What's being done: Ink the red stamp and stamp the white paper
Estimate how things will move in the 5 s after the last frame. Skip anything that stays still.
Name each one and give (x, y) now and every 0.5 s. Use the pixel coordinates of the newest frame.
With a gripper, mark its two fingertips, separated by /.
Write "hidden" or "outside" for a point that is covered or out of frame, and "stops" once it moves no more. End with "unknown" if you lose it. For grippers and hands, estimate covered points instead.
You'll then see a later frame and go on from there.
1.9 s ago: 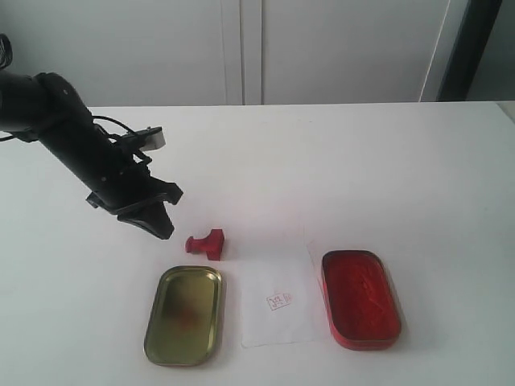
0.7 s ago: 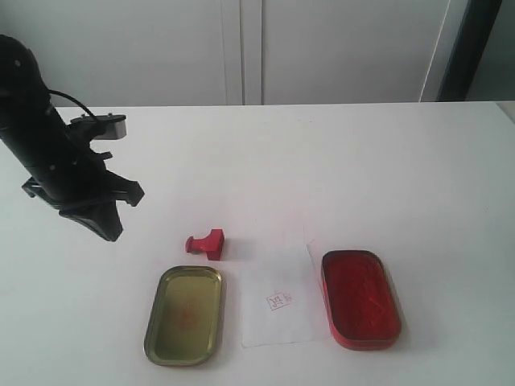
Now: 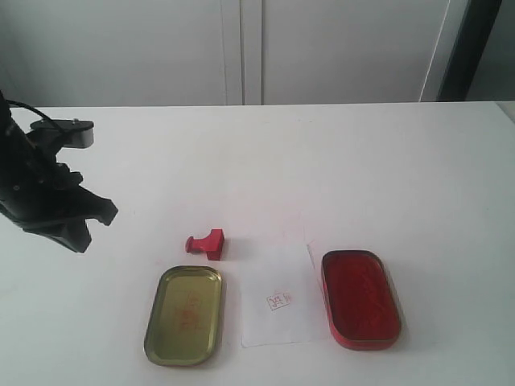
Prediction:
robot's left gripper: (88, 242)/(91, 242) (58, 247)/(61, 247) (42, 243)/(46, 242) (38, 249)/(41, 249) (38, 249)/(41, 249) (38, 245)/(41, 245) (38, 245)/(41, 245) (31, 209)/(34, 209) (19, 198)/(23, 199) outside outside

